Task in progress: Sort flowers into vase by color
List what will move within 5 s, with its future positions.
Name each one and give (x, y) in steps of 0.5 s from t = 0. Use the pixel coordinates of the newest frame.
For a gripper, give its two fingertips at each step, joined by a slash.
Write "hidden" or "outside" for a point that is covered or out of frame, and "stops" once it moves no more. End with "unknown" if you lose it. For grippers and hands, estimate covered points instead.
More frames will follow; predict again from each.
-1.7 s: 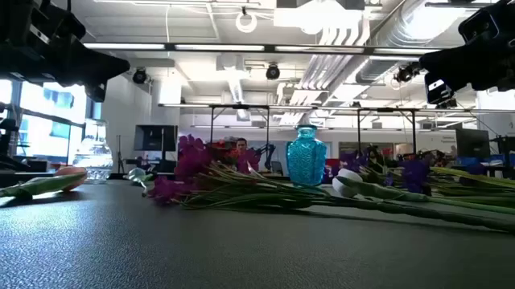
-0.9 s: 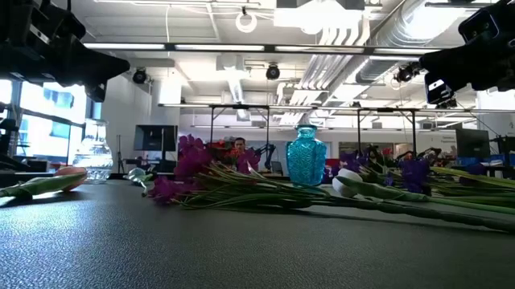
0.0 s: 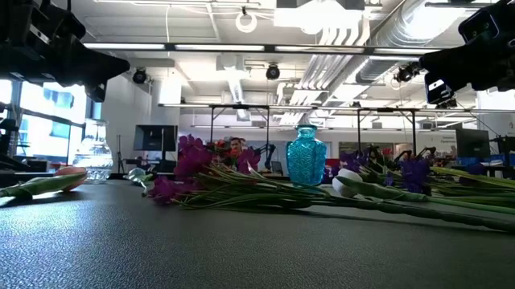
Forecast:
white tulip: (142, 179) (142, 179) (142, 179) (142, 179) (142, 179) (142, 179) (143, 179) (145, 179) (150, 175) (174, 89) (153, 33)
pink tulip: (42, 185) (42, 185) (42, 185) (42, 185) (42, 185) (42, 185) (43, 185) (46, 185) (45, 185) (55, 186) (61, 187)
left gripper: (130, 65)/(127, 63) (137, 61)/(134, 59) (143, 56)/(141, 54) (170, 62)/(168, 59) (175, 106)/(180, 104) (154, 148)/(170, 147) (128, 178)/(152, 176) (135, 185)/(152, 185) (152, 178)/(156, 177) (182, 85)/(185, 83) (159, 26)/(163, 24)

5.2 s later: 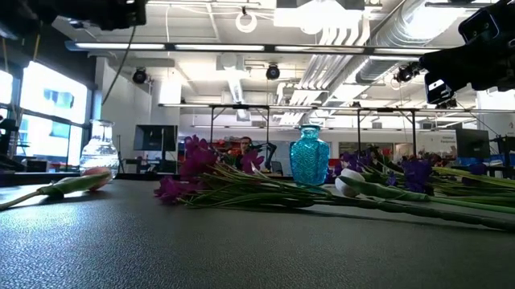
white tulip: (132, 29) (126, 39) (122, 48) (120, 70) (125, 96) stops
left gripper: (135, 22)/(141, 21) (127, 36)/(133, 35) (121, 46)/(128, 45) (114, 50)/(130, 49) (103, 40)/(126, 40) (140, 26)/(154, 25) (166, 32)/(173, 30) (179, 51)/(182, 48) (174, 74)/(177, 71) (149, 142)/(152, 138) (119, 198)/(124, 194)
right gripper: (419, 60)/(421, 63) (419, 60)/(421, 63) (419, 60)/(421, 63) (419, 60)/(421, 63) (419, 60)/(421, 63) (419, 60)/(421, 63) (419, 60)/(421, 63) (419, 60)/(421, 63) (417, 41)/(418, 44) (403, 49)/(405, 53) (386, 67)/(389, 71)

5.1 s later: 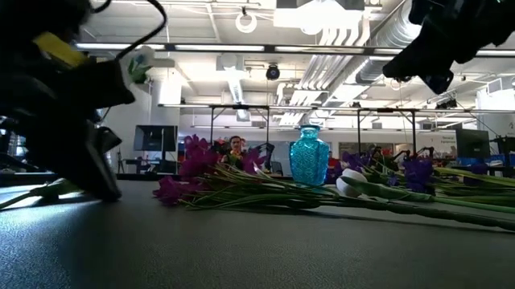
dark purple flower bunch: (460, 181) (460, 181) (460, 181) (460, 181) (460, 181) (460, 181) (460, 180) (416, 87) (370, 22) (339, 33) (308, 44)
left gripper: (114, 201)/(120, 197) (68, 178)/(74, 175) (137, 102)/(142, 96) (146, 102)/(150, 96) (150, 103)/(154, 98) (150, 104)/(154, 98) (150, 104)/(154, 98) (150, 104)/(154, 98) (154, 101)/(157, 95) (161, 94)/(165, 89) (169, 88)/(172, 82)
right gripper: (382, 71)/(385, 75) (422, 94)/(427, 97) (481, 70)/(486, 71) outside outside outside outside outside (388, 49)/(390, 52) (345, 68)/(348, 69) (303, 87)/(305, 85)

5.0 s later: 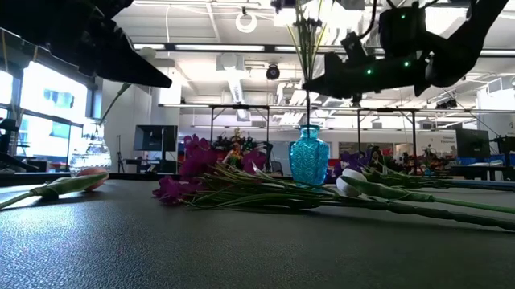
pink tulip: (57, 188) (57, 188) (57, 188) (57, 188) (57, 188) (78, 141) (98, 95) (111, 54) (91, 34) (97, 24) (95, 29)
dark purple flower bunch: (308, 44) (308, 65) (306, 88) stops
left gripper: (169, 88)/(172, 82) (167, 88)/(171, 83) (163, 92)/(167, 87) (97, 114)/(102, 110) (42, 131)/(53, 126) (75, 100)/(84, 95) (107, 68)/(115, 64) (129, 38)/(135, 34) (105, 10)/(111, 7) outside outside
right gripper: (303, 87)/(305, 85) (313, 95)/(312, 91) (337, 100)/(327, 92) (352, 95)/(348, 83) (342, 121)/(341, 112) (332, 121)/(331, 113) (322, 120)/(322, 114) (310, 112)/(310, 108) (289, 75)/(289, 69) (284, 59)/(283, 53) (287, 50)/(286, 43)

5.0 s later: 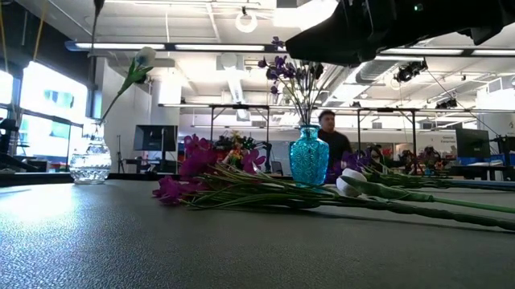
pink tulip: (95, 29) (96, 39) (101, 62) (107, 86) (110, 97) stops
dark purple flower bunch: (383, 171) (383, 171) (383, 171) (383, 171) (383, 171) (383, 171) (383, 171) (382, 172) (383, 152) (376, 69) (358, 24)
left gripper: outside (95, 6)/(103, 6) (92, 20)/(103, 20) (89, 34)/(104, 34) (99, 36)/(115, 36) (140, 14)/(147, 14) (157, 11)/(162, 8) (155, 9)/(160, 7) (152, 6)/(158, 3) stops
right gripper: (287, 50)/(286, 43) (285, 45)/(283, 39) (285, 45)/(283, 39) (285, 45)/(283, 39) (302, 57)/(299, 49) (381, 114)/(372, 107) (424, 163)/(406, 166) (417, 178)/(407, 178) (411, 165)/(407, 164) (383, 78)/(381, 74) (353, 27)/(355, 24)

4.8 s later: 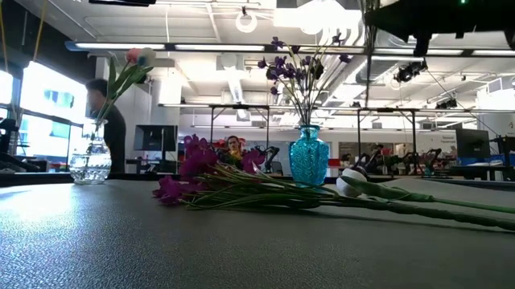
dark purple flower bunch: (371, 20) (340, 31) (308, 42) (306, 63) (315, 70) (321, 67) (317, 70) (312, 79) (311, 84) stops
right gripper: (365, 19)/(367, 16) (334, 38)/(336, 35) (303, 56)/(306, 54) (300, 62)/(305, 59) (310, 58)/(316, 55) (315, 52)/(324, 57) (309, 51)/(323, 62) (302, 51)/(319, 59) (309, 41)/(323, 55) (330, 16)/(339, 31) (372, 79)/(376, 71)

